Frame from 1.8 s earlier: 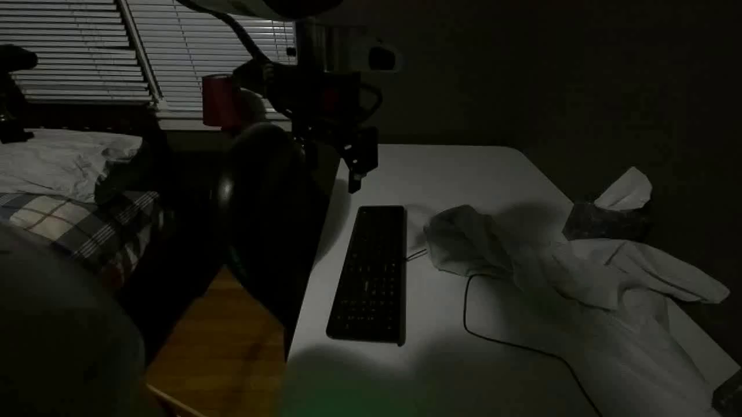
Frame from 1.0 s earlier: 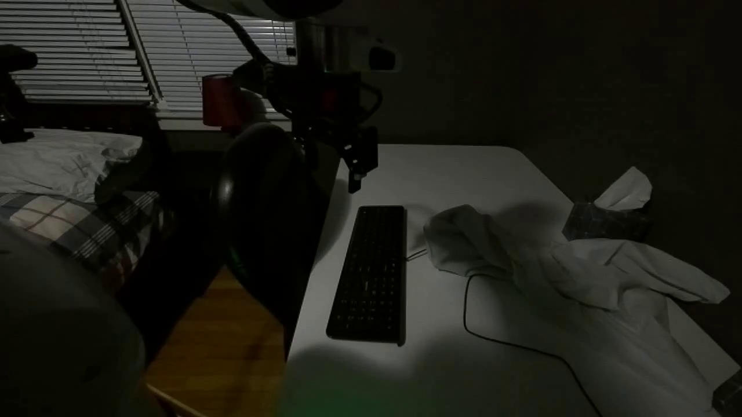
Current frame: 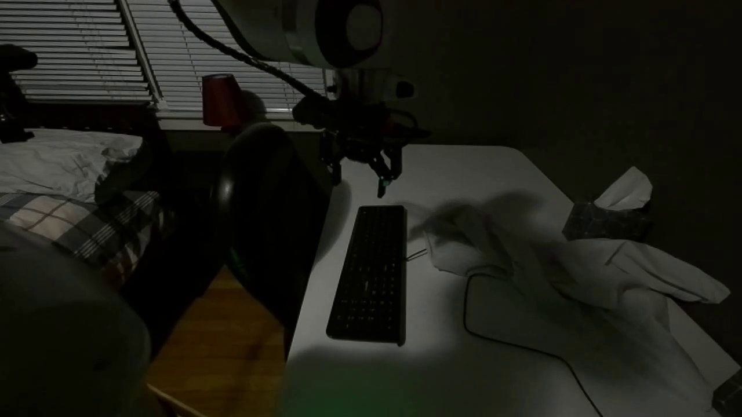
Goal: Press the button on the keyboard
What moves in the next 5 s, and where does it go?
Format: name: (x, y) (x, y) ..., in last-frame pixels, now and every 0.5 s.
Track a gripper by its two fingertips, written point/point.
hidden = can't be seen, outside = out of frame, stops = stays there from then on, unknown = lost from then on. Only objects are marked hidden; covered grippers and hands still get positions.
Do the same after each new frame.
gripper: (381, 196)/(340, 186) (390, 198)/(369, 194) (374, 203)/(374, 202) (372, 203)/(372, 203) (380, 213)/(380, 213) (385, 218)/(385, 218) (387, 225)/(386, 225) (387, 227)/(387, 227) (387, 227)/(387, 227) (387, 227)/(387, 227) (385, 218)/(385, 217)

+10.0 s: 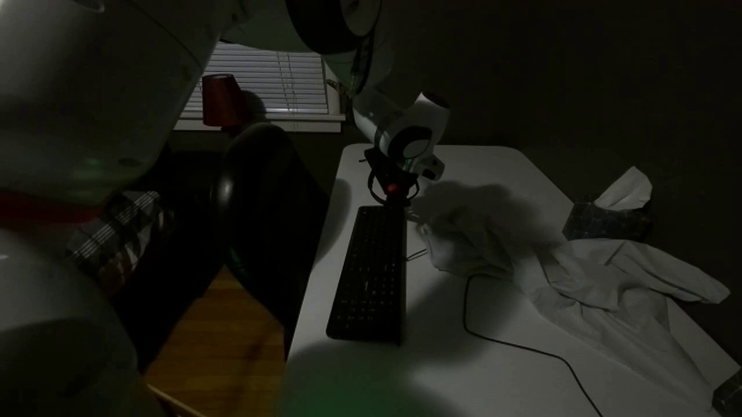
gripper: (388, 212)/(388, 212) (388, 214)/(388, 214) (388, 215)/(388, 215) (389, 216)/(389, 216) (388, 208)/(388, 208) (388, 206)/(388, 206) (387, 211)/(387, 211) (387, 212)/(387, 212) (388, 206)/(388, 206) (375, 210)/(375, 209) (378, 241)/(378, 241)

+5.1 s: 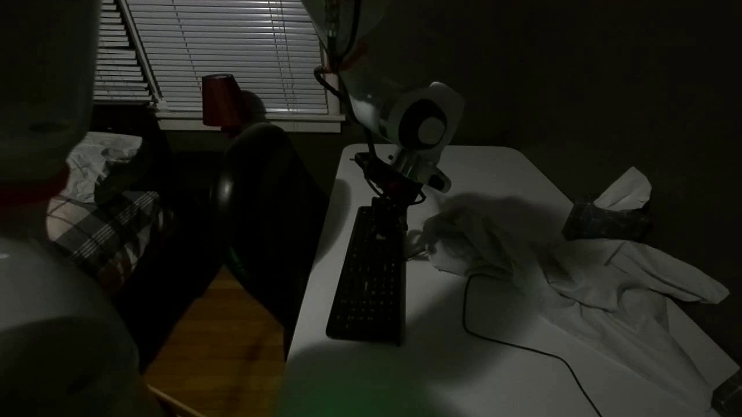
gripper: (374, 247)/(373, 247) (360, 255)/(360, 255) (360, 258)/(360, 258) (363, 264)/(363, 264) (362, 267)/(362, 267) (362, 267)/(362, 267) (365, 266)/(364, 266) (367, 269)/(367, 269) (367, 270)/(367, 269) (367, 270)/(367, 269) (371, 241)/(369, 240)

